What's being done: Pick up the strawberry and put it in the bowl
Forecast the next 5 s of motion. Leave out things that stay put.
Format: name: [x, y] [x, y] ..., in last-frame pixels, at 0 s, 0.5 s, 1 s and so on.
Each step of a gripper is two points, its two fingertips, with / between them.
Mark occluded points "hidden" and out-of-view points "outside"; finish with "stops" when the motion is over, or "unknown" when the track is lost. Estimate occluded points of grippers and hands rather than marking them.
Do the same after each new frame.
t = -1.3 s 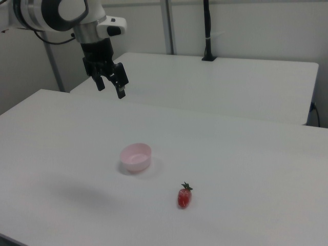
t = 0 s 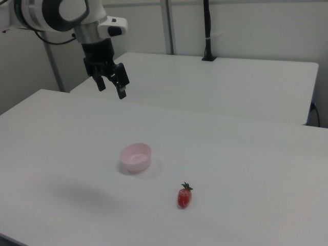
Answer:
red strawberry: [185, 197] [185, 197] [185, 197] [185, 197] [185, 197] [185, 195] [184, 189] [183, 184] [175, 177] [157, 168] [139, 158]
black robot gripper: [102, 90]/[122, 98] [106, 92]/[129, 98] [120, 111]/[147, 112] [139, 139]/[165, 142] [157, 170]/[183, 175] [170, 189]/[193, 194] [173, 187]/[191, 192] [176, 186]/[189, 190] [169, 180]/[180, 184] [151, 168]/[161, 172] [133, 156]/[143, 160]

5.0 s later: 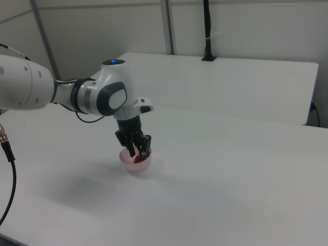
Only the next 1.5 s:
black robot gripper: [133, 156]/[143, 160] [121, 138]/[135, 144] [110, 120]/[126, 127] [99, 104]/[118, 112]

